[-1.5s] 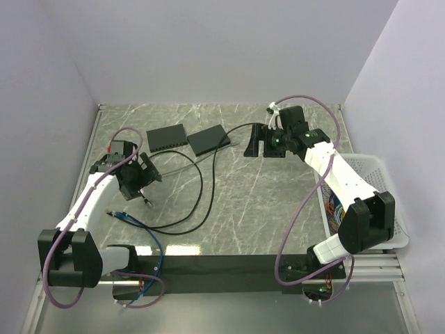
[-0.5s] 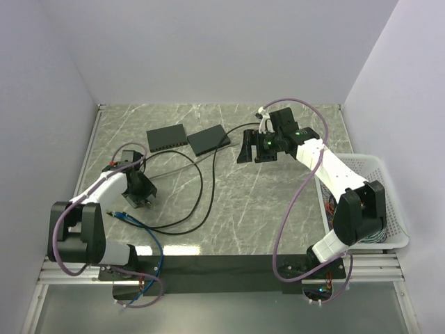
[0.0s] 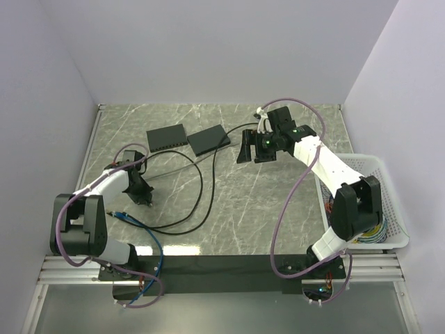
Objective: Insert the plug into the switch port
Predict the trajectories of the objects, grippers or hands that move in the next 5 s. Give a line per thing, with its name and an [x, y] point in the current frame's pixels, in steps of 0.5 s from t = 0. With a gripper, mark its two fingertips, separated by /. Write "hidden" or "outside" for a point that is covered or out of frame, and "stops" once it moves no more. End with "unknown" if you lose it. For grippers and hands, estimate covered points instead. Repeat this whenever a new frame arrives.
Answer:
black network cable: [165, 193] [197, 146] [228, 99] [262, 76] [295, 59] [266, 135] [278, 144] [284, 149] [285, 141] [292, 139] [292, 139]
grey network cable: [186, 165] [192, 159] [198, 153] [199, 156] [200, 161] stops
blue network cable: [146, 255] [142, 255] [138, 255] stops
robot's left gripper: [148, 202]/[148, 202] [153, 124]/[153, 124] [208, 83]/[208, 83] [207, 63]/[207, 63] [202, 97]/[202, 97] [214, 134]/[214, 134] [227, 135]/[227, 135] [236, 133]/[236, 133] [239, 112]/[243, 101] [219, 128]/[233, 127] [226, 133]/[241, 134]
robot's right gripper: [238, 161]/[254, 161] [230, 114]/[246, 114] [230, 95]/[245, 97] [285, 72]/[307, 85] [342, 95]/[361, 114] [273, 139]/[295, 145] [235, 106]/[244, 116] [226, 107]/[229, 114] [236, 115]/[236, 115] [251, 128]/[251, 128] [248, 132]/[248, 132]

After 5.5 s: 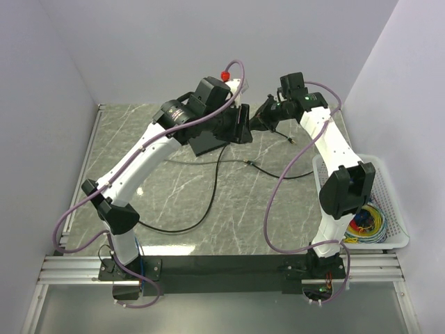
black network cable: [291, 138] [289, 139] [284, 142] [282, 143] [282, 143] [269, 156] [274, 181] [273, 182] [272, 182] [271, 187] [270, 195]
robot's left gripper: [238, 137]/[251, 139] [236, 137]/[247, 139] [241, 140]/[243, 140] [239, 139]/[247, 140] [239, 141]/[239, 141] [223, 137]/[223, 137] [217, 140]/[217, 139] [215, 142]/[216, 142] [215, 139]/[215, 139] [213, 141]/[214, 140] [204, 136]/[207, 122]
robot's right gripper: [245, 127]/[245, 127] [239, 124]/[239, 124] [234, 122]/[234, 122] [234, 121]/[234, 121] [237, 120]/[239, 123] [241, 118]/[257, 114] [226, 133]/[232, 124] [220, 139]/[221, 131] [215, 139]/[215, 132] [215, 139]/[215, 136] [216, 147]/[216, 146]

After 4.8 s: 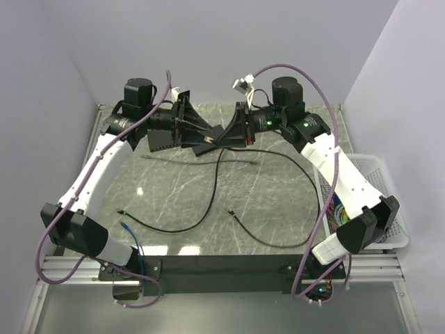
black network cable: [270, 193] [270, 199] [257, 204] [219, 210] [209, 207] [211, 207] [214, 212] [215, 214] [216, 215] stops
robot's left gripper: [210, 142]/[212, 130] [190, 132]/[195, 121] [183, 105]/[190, 97] [193, 98]/[198, 94] [194, 96]/[197, 94] [192, 110]/[194, 109] [196, 118]/[199, 116] [199, 121]/[201, 119] stops
robot's right gripper: [215, 145]/[215, 143] [216, 143]/[217, 142] [199, 113]/[200, 114] [197, 102]/[197, 103] [195, 94]/[199, 102] [211, 96]/[216, 96] [199, 116]/[208, 114] [197, 137]/[205, 134] [198, 130]/[205, 127] [199, 127]/[202, 126] [199, 128]/[200, 127]

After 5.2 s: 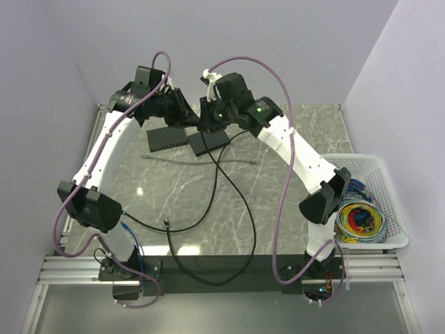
black network cable: [213, 219] [217, 220] [216, 228] [214, 232] [214, 234] [215, 246] [217, 258] [219, 265] [217, 260] [213, 246] [211, 241]
robot's left gripper: [197, 124]/[200, 121] [191, 113]/[199, 106] [192, 117]/[198, 111] [201, 125]/[205, 119] [199, 135]/[203, 130] [187, 142]/[192, 136] [195, 126]/[202, 121] [181, 143]/[189, 140] [182, 141]/[191, 138] [192, 137]/[199, 134] [192, 131]/[199, 129]
robot's right gripper: [199, 128]/[200, 127] [210, 126]/[211, 125] [212, 148]/[213, 148] [213, 157]/[214, 157] [215, 161]/[216, 161] [225, 165]/[226, 165] [232, 169]/[233, 168] [244, 179]/[245, 179] [238, 178]/[239, 178] [213, 161]/[214, 161] [214, 166]/[215, 165]

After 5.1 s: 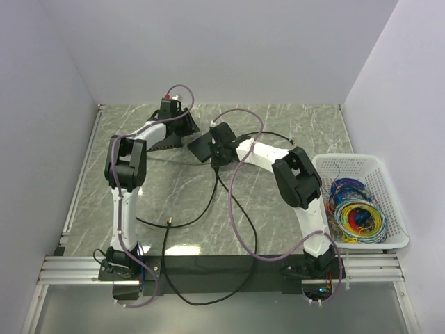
black network cable: [211, 241] [210, 238] [210, 236] [209, 233] [210, 237] [210, 236] [209, 233] [208, 230] [208, 230] [208, 230] [207, 235]

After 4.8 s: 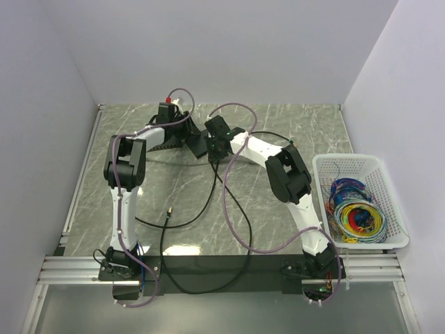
black network cable: [207, 232] [208, 241] [209, 245] [209, 245] [208, 242] [208, 241] [209, 239] [212, 238] [215, 238] [217, 239] [219, 239]
black network cable: [208, 177] [207, 186] stops
grey network cable: [199, 164] [197, 173] [199, 177] [200, 178] stops
black network switch: [207, 141] [205, 148] [206, 149] [206, 149] [206, 149] [206, 149] [206, 149] [206, 150] [205, 153] [203, 155] [201, 156]
robot's left gripper: [194, 135]/[200, 133] [192, 145]/[198, 142] [192, 147]/[198, 144] [194, 144]/[200, 141] [195, 144]/[201, 142] [197, 143]/[203, 142] [199, 143]/[205, 142] [200, 144]/[206, 143] [199, 148]/[205, 147] [197, 153]/[202, 151] [195, 155]/[201, 153]
robot's right gripper: [209, 161]/[211, 161] [207, 172]/[208, 172] [211, 176]/[212, 176] [214, 174]/[215, 174] [213, 168]/[214, 168] [212, 168]/[214, 168] [213, 168]/[214, 167] [212, 168]/[213, 167] [213, 170]/[214, 170] [212, 172]/[213, 171] [210, 173]/[211, 173]

